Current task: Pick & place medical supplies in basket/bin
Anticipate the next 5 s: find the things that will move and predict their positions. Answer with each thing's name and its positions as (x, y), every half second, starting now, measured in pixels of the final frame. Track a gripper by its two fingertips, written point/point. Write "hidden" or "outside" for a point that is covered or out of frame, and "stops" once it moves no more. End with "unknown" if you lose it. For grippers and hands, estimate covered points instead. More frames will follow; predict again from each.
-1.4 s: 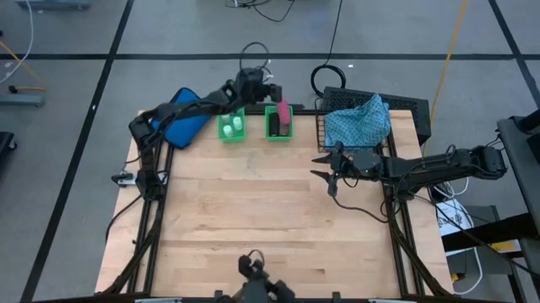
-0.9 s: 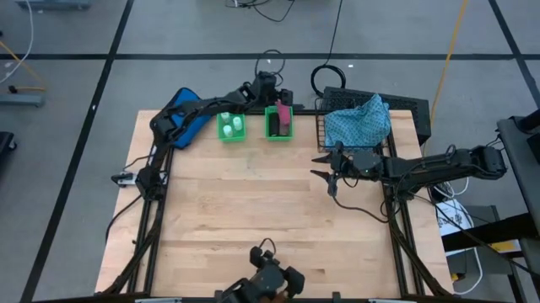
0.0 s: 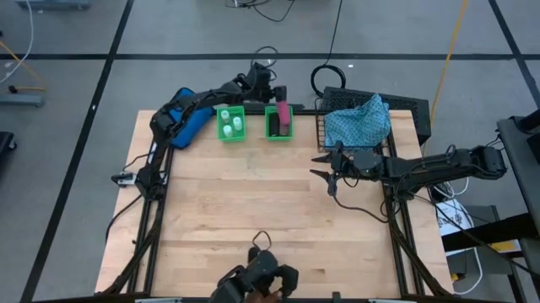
pink tube-shaped item: (283, 113) (287, 122) stops
robot's left gripper: (276, 95)/(286, 95) (285, 109)/(294, 111) (283, 103)/(289, 107) (244, 126)/(244, 143) (216, 140)/(218, 157) (215, 152)/(217, 166) stops
robot's right gripper: (310, 167)/(312, 159) (310, 168)/(312, 159) (310, 168)/(312, 160) (311, 169)/(313, 160) (319, 164)/(321, 156) (335, 157)/(337, 147) (340, 167)/(340, 158) (337, 182)/(336, 173) stops

